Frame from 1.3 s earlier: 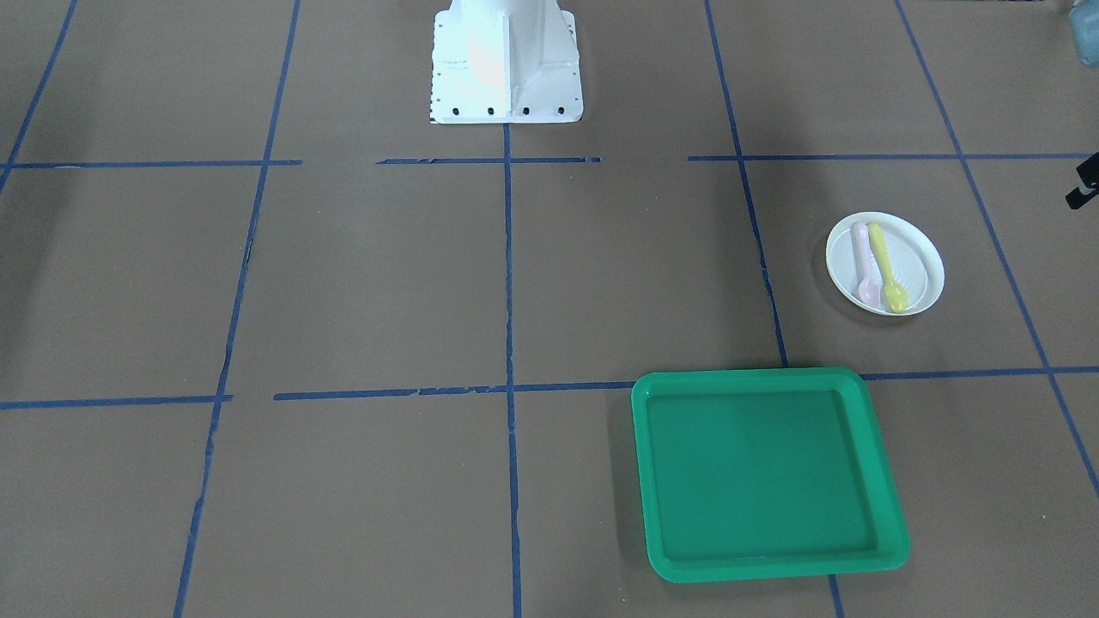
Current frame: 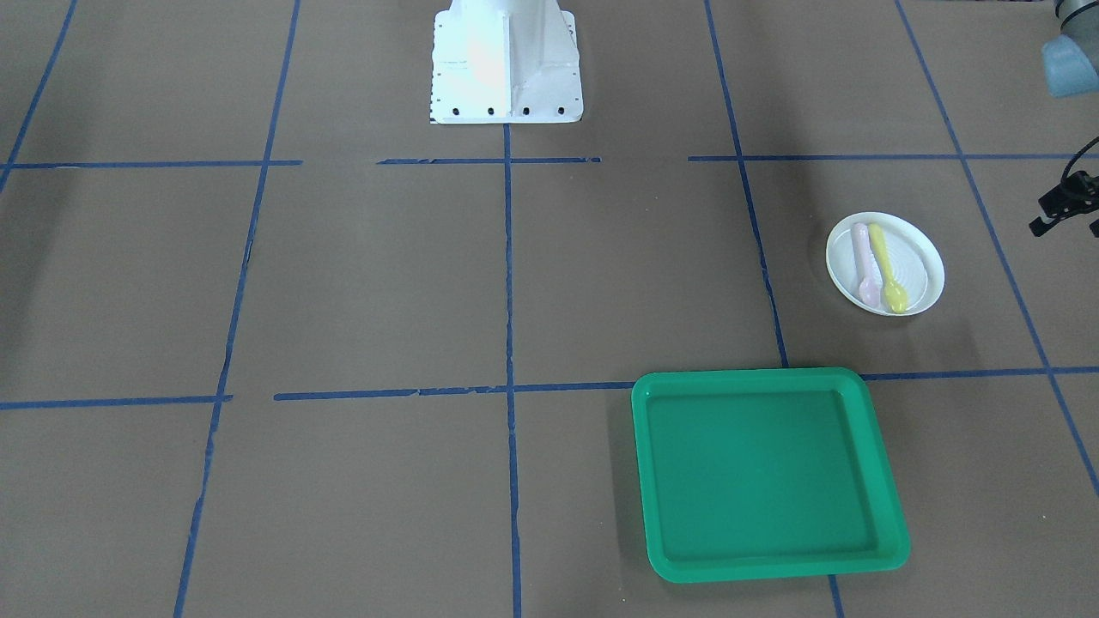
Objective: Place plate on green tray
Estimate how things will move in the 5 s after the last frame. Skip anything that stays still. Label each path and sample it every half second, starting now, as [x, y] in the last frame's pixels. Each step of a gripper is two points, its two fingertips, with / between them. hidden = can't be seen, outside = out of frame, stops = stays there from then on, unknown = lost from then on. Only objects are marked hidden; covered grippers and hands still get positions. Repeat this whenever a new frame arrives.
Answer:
white plate: [884, 263] [884, 263] [884, 263] [884, 263] [879, 265] [850, 287] [790, 336] [772, 393] [771, 453] [771, 488] [771, 488]
yellow spoon: [888, 270] [888, 270] [888, 270] [887, 270] [883, 271] [854, 292] [791, 341] [771, 397] [769, 456] [768, 489] [768, 489]
pink spoon: [865, 264] [865, 264] [865, 264] [865, 265] [859, 267] [829, 291] [769, 346] [755, 408] [759, 473] [761, 510] [761, 510]
robot's left gripper: [1089, 233]/[1033, 231] [998, 247]/[951, 251] [972, 248]/[928, 252] [956, 255]/[914, 259] [940, 259]/[916, 261] [904, 256]/[903, 256] [832, 289]/[831, 289] [820, 396]/[819, 397] [800, 426]/[798, 431] [823, 356]/[804, 379] [956, 280]/[922, 283]

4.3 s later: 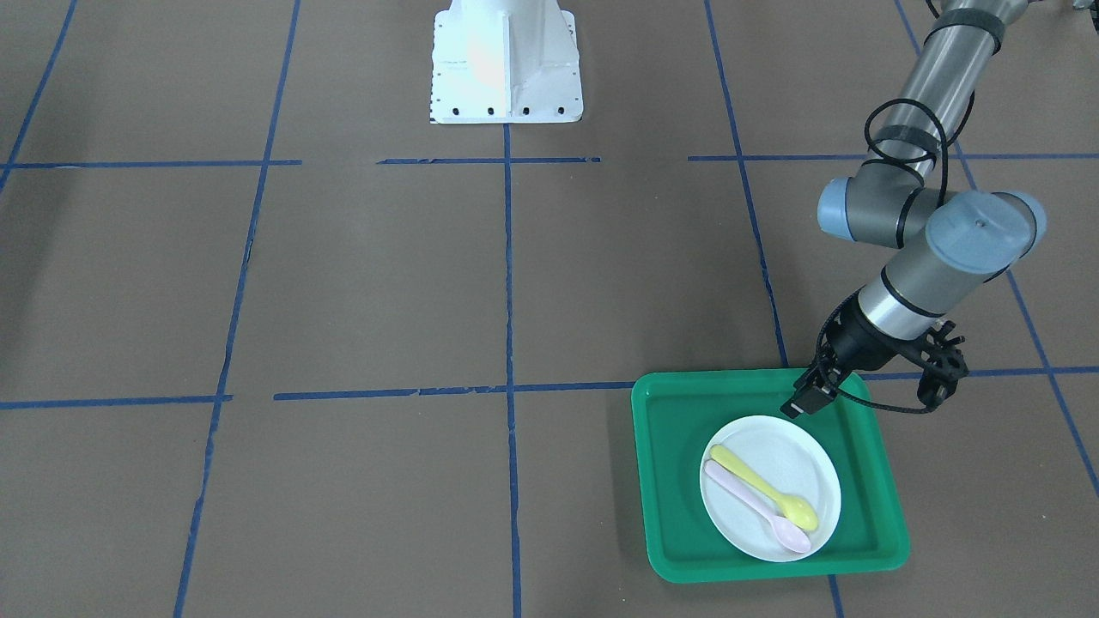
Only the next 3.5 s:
robot's left gripper: [794, 396]/[786, 411] [892, 310]/[866, 322] [1050, 256]/[1008, 253] outside outside outside stops

